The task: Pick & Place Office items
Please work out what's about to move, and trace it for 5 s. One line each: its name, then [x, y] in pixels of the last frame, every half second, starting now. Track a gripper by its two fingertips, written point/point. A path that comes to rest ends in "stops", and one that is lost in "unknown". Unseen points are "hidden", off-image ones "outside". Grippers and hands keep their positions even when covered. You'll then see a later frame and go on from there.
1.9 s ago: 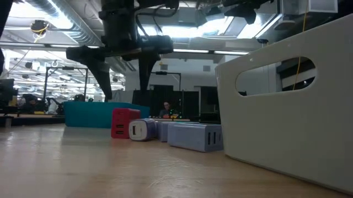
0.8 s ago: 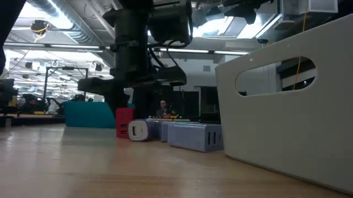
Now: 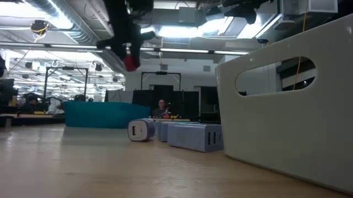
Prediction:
red USB charger: [130, 62] [117, 88] hidden hidden hidden hidden hidden hidden hidden hidden hidden
white and purple USB charger: [142, 130] [142, 130] [142, 130] [142, 130] [142, 130] [143, 130] [140, 129] [136, 128] [136, 129] [136, 127] [137, 123]
lavender multiport charger: [176, 131] [176, 131] [176, 131] [176, 131] [176, 131] [176, 131] [172, 131] [169, 131] stops
robot's left gripper: [131, 68]/[137, 67] [118, 93]/[124, 92] [118, 96]/[130, 94] [130, 89]/[145, 82] [109, 111]/[136, 103] [136, 123]/[167, 117] [118, 131]/[151, 128] [111, 140]/[135, 140] [101, 134]/[127, 134] [122, 133]/[132, 134] [139, 137]/[139, 136]

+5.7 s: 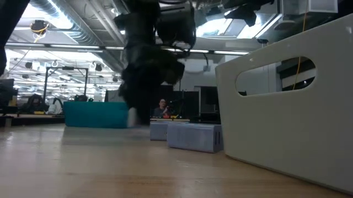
white and purple USB charger: [137, 117] [131, 97] [115, 96] hidden hidden hidden hidden hidden hidden hidden hidden
robot's left gripper: [139, 127]/[143, 125] [155, 77]/[161, 75] [116, 102]/[122, 100] [110, 105]/[125, 100] [147, 70]/[154, 61] [167, 74]/[159, 71] [187, 83]/[186, 72] [177, 98]/[179, 88] [178, 114]/[178, 106] [169, 139]/[165, 134] [171, 142]/[174, 138]

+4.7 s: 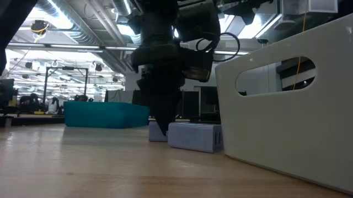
lavender multiport charger: [168, 131] [180, 127] [191, 80] [158, 88] [140, 93] [121, 95] hidden hidden hidden hidden hidden
robot's left gripper: [165, 148]/[162, 147] [180, 135]/[186, 130] [188, 88]/[195, 79] [157, 92]/[164, 90] [141, 93]/[148, 89] [114, 100]/[123, 97] [119, 100]/[131, 94] [142, 87]/[151, 76] [168, 72]/[164, 60] [200, 89]/[184, 75] [200, 117]/[181, 109]
robot's right gripper: outside/[225, 10] outside/[225, 10] outside/[224, 10] [224, 0]/[225, 11] [224, 4]/[225, 14] [224, 6]/[226, 16] [224, 6]/[226, 16] [224, 6]/[226, 16] [224, 5]/[226, 15] outside/[225, 10] outside/[225, 10]

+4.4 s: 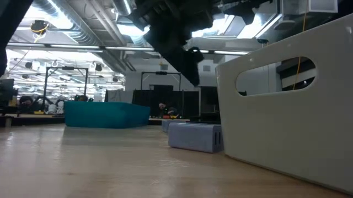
lavender multiport charger: [195, 137] [195, 137] [195, 137] [197, 136] [204, 124] [211, 92] [204, 62] [176, 53] [145, 40] [111, 77] [107, 100]
robot's left gripper: [196, 85]/[181, 71] [201, 111]/[180, 100] [209, 122]/[193, 114] [200, 150]/[180, 146] [197, 147]/[194, 137] [219, 92]/[222, 80] [204, 75]/[209, 67] [181, 44]/[186, 38] [154, 42]/[160, 36] [113, 87]/[122, 82] [106, 103]/[115, 98]
robot's right gripper: outside/[225, 10] outside/[225, 9] outside/[225, 10] outside/[225, 10] [225, 2]/[225, 12] outside/[224, 10] [224, 1]/[225, 11] [223, 3]/[225, 13] [222, 4]/[225, 13] [222, 3]/[225, 13] [217, 11]/[219, 20]

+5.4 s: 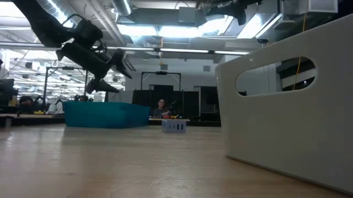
lavender multiport charger: [174, 126] [174, 126] [174, 126] [174, 126] [174, 126] [174, 126] [172, 126] [172, 126] [168, 95] [144, 94] hidden
robot's left gripper: [120, 92]/[132, 79] [132, 81]/[142, 74] [163, 91]/[150, 93] [176, 110]/[176, 106] [176, 112]/[182, 105] [174, 115]/[181, 111] [168, 127]/[176, 129] [165, 138]/[171, 142] [171, 104]/[183, 103] [133, 87]/[144, 88] [119, 117]/[133, 115]
robot's right gripper: outside/[215, 9] outside/[215, 8] outside/[214, 4] outside/[213, 1] stops

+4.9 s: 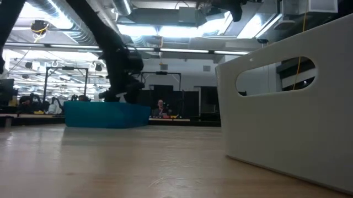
robot's left gripper: [121, 115]/[133, 113] [101, 118]/[116, 115] [98, 116]/[116, 112] [143, 84]/[154, 70] [166, 48]/[173, 33] [166, 47]/[172, 30] [164, 47]/[168, 29] [164, 47]/[168, 29] [164, 48]/[168, 30] [164, 48]/[168, 31] [161, 51]/[163, 37]
robot's right gripper: outside/[213, 1] outside/[213, 2] outside/[213, 2] [213, 11]/[217, 19] [257, 80]/[266, 83] [268, 94]/[286, 96] [276, 111]/[303, 111] [279, 122]/[307, 123] [276, 130]/[299, 133] [259, 123]/[275, 127] [206, 55]/[214, 66]

